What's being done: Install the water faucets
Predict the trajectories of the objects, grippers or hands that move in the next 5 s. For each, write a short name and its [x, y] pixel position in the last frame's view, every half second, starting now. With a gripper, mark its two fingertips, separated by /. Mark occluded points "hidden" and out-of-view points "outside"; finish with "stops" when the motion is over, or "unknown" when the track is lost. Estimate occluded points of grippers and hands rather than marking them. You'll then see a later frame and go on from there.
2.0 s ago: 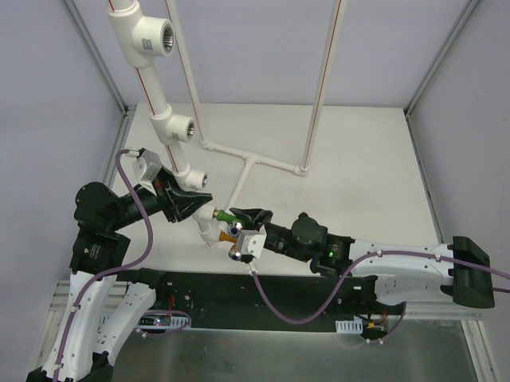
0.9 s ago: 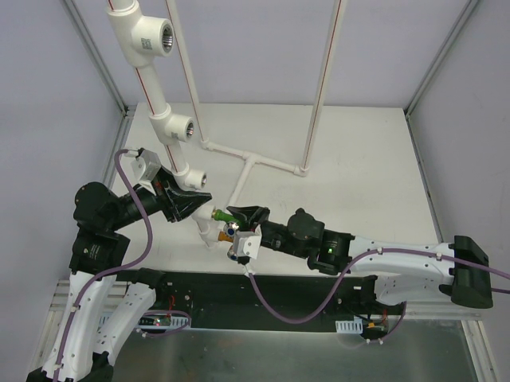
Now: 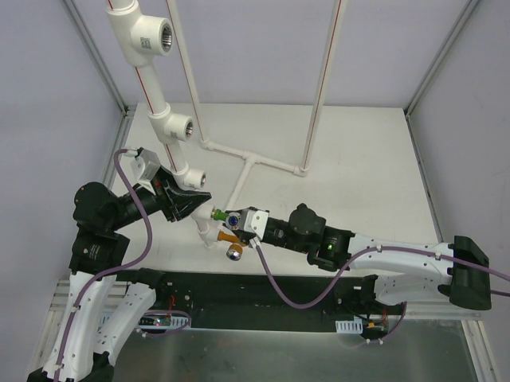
robot's right gripper: [222, 223]/[225, 213] [218, 224]/[222, 214] [215, 224]/[219, 214] [214, 225]/[218, 216] [212, 224]/[215, 218] [212, 226]/[216, 219] [213, 232]/[222, 217] [225, 233]/[237, 210] [229, 228]/[241, 202] [224, 219]/[231, 204] [224, 219]/[228, 210]

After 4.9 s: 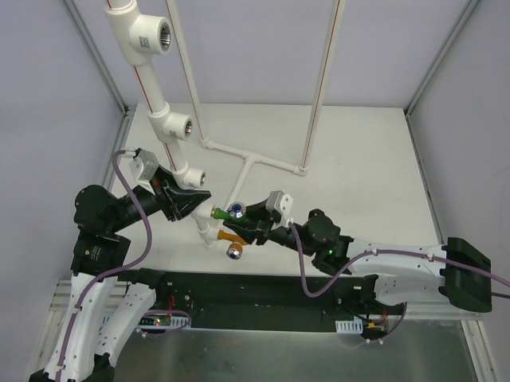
green faucet: [234, 215] [234, 212] [234, 210] [236, 210] [235, 209] [236, 209] [240, 215] [248, 224] [260, 227] [236, 236] [215, 236]
robot's left gripper: [206, 184]/[211, 193] [206, 183]/[211, 192] [205, 182]/[211, 191] [205, 182]/[211, 191] [206, 183]/[211, 191] [206, 182]/[211, 191] [205, 182]/[211, 191] [205, 183]/[212, 194] [179, 208]/[196, 216] [179, 220]/[184, 221] [189, 214]/[190, 213]
robot's right gripper: [224, 219]/[229, 209] [223, 218]/[228, 210] [222, 213]/[227, 212] [223, 210]/[224, 215] [224, 214]/[223, 220] [221, 218]/[222, 221] [209, 245]/[212, 242] [220, 242]/[224, 237] [239, 237]/[243, 232] [223, 246]/[226, 239] [203, 245]/[206, 238]

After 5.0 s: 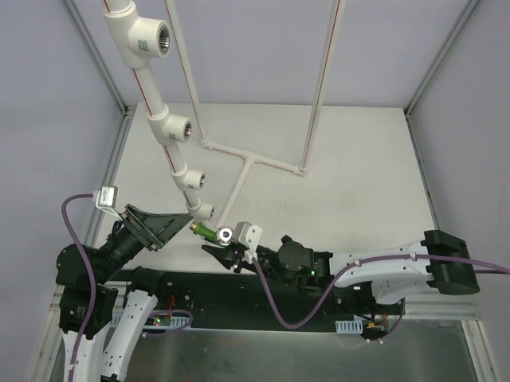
green faucet: [214, 236] [204, 234] [202, 231] [201, 226] [200, 224] [199, 223] [198, 222] [199, 222] [208, 226] [221, 223] [234, 221]
robot's left gripper: [189, 214]/[190, 213] [192, 212]/[191, 213] [190, 209]/[189, 209] [187, 204]/[185, 202] [185, 203]/[184, 201] [186, 202]/[184, 200] [186, 200]/[184, 198] [187, 200]/[183, 197] [193, 202]/[188, 197] [175, 198]/[188, 206] [179, 187]/[196, 195]
robot's right gripper: [202, 245]/[206, 238] [191, 242]/[194, 236] [190, 238]/[194, 231] [189, 237]/[199, 220] [187, 233]/[198, 216] [183, 229]/[194, 212] [184, 222]/[190, 213] [184, 223]/[190, 214] [202, 232]/[207, 223] [237, 231]/[242, 223] [237, 232]/[241, 224]

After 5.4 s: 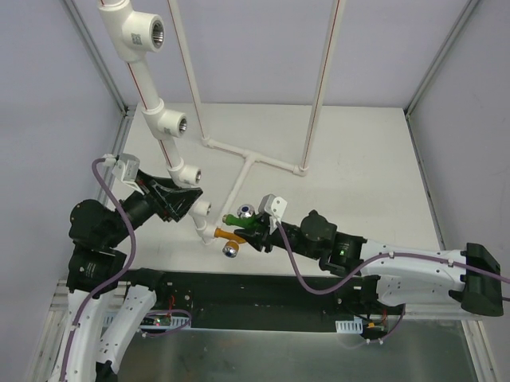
green faucet: [243, 219] [235, 214] [228, 209] [228, 207] [227, 206] [226, 206] [223, 207] [222, 206] [221, 204] [221, 202] [223, 199]
white pipe frame: [204, 125] [204, 120] [204, 116] [204, 116] [204, 116] [204, 115] [203, 113] [202, 111] stops
robot's left gripper: [188, 178]/[200, 186] [194, 169]/[201, 175] [196, 170]/[203, 176] [196, 170]/[203, 176] [196, 170]/[203, 176] [196, 170]/[203, 176] [196, 169]/[203, 175] [196, 168]/[203, 173] [193, 165]/[201, 170] stops
robot's right gripper: [235, 230]/[239, 222] [226, 221]/[230, 213] [221, 215]/[225, 207] [221, 210]/[225, 202] [219, 213]/[223, 205] [219, 211]/[222, 202] [218, 206]/[220, 197] [216, 206]/[218, 198] [211, 210]/[214, 202] [210, 211]/[213, 203] [208, 213]/[211, 207]

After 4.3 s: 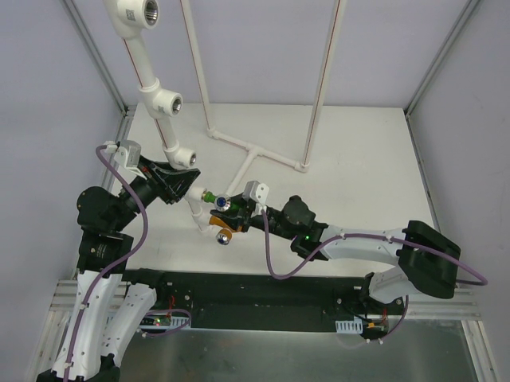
green faucet: [221, 203] [222, 200] [223, 197] [224, 197] [225, 197] [227, 198] [229, 199] stops
robot's right gripper: [210, 211]/[213, 203] [209, 212]/[212, 205] [206, 213]/[209, 209] [203, 212]/[205, 211] [203, 216]/[208, 215] [211, 233]/[222, 219] [228, 228]/[243, 208] [225, 209]/[240, 189] [222, 209]/[234, 192] [221, 202]/[227, 194] [221, 200]/[226, 195]

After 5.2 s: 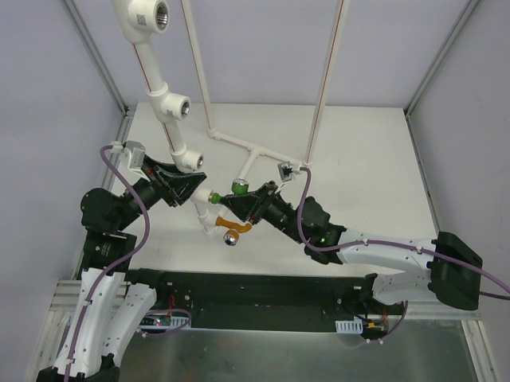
green faucet: [233, 197] [233, 198] [232, 202] [237, 201] [264, 193] [276, 189] [278, 189] [278, 190] [281, 193] [285, 201] [256, 197]
robot's left gripper: [199, 167]/[205, 173] [198, 166]/[205, 172] [198, 166]/[205, 172] [198, 166]/[205, 172] [200, 167]/[206, 173] [197, 168]/[210, 179] [176, 192]/[197, 200] [172, 203]/[194, 211] [172, 205]/[193, 213] [171, 207]/[191, 214] [168, 208]/[182, 213]
robot's right gripper: [222, 198]/[226, 196] [222, 196]/[224, 200] [224, 198]/[224, 205] [223, 199]/[222, 210] [220, 205]/[220, 216] [262, 185]/[274, 192] [282, 182]/[298, 187] [281, 177]/[296, 182] [284, 184]/[299, 189] [293, 193]/[303, 197] [261, 183]/[273, 185]

